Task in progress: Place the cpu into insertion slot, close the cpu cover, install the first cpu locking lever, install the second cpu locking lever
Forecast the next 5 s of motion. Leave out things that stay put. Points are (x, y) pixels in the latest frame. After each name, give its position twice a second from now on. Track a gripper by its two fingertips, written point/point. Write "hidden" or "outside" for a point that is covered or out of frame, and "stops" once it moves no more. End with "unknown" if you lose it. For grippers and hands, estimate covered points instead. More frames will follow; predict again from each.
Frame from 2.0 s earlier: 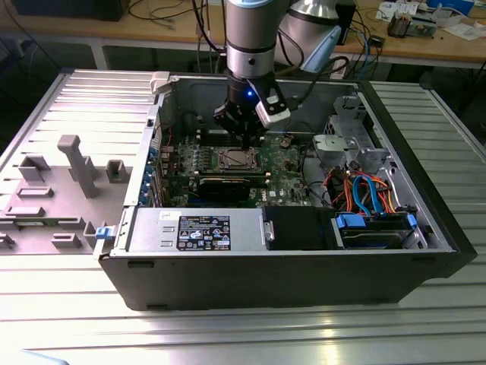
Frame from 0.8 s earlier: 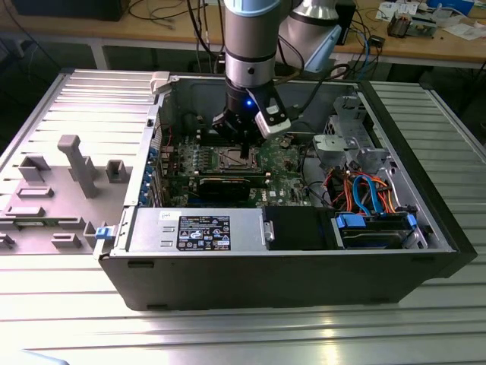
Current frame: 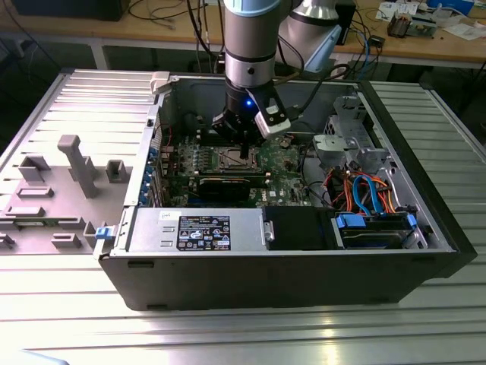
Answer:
gripper: (245, 155)/(244, 155) (245, 155)/(244, 155) (242, 156)/(242, 156) (239, 157)/(239, 157) (238, 159)/(238, 159) (235, 160)/(235, 160) (233, 162)/(233, 162) (231, 164)/(231, 164) (228, 165)/(227, 165) (225, 167)/(225, 167) (222, 168)/(221, 168)

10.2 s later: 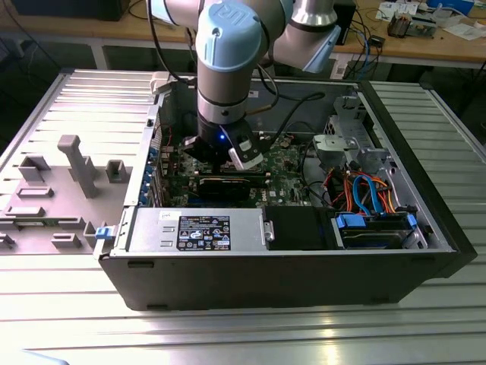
gripper: (217, 169)/(216, 169) (217, 169)/(216, 169) (216, 168)/(216, 168) (216, 168)/(216, 168) (216, 167)/(216, 167) (216, 166)/(216, 166) (216, 166)/(216, 166) (216, 166)/(216, 166) (216, 162)/(216, 162) (216, 154)/(216, 154) (216, 148)/(216, 148)

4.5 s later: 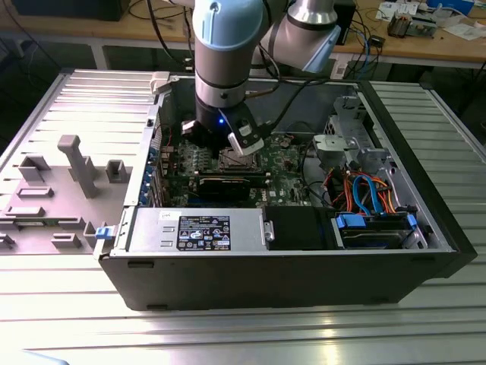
gripper: (216, 154)/(216, 154) (216, 148)/(216, 148) (216, 147)/(216, 147) (216, 147)/(216, 147) (216, 150)/(216, 150) (218, 151)/(218, 151) (221, 150)/(221, 150) (225, 150)/(225, 150) (230, 151)/(229, 151) (229, 156)/(229, 156) (227, 158)/(227, 158)

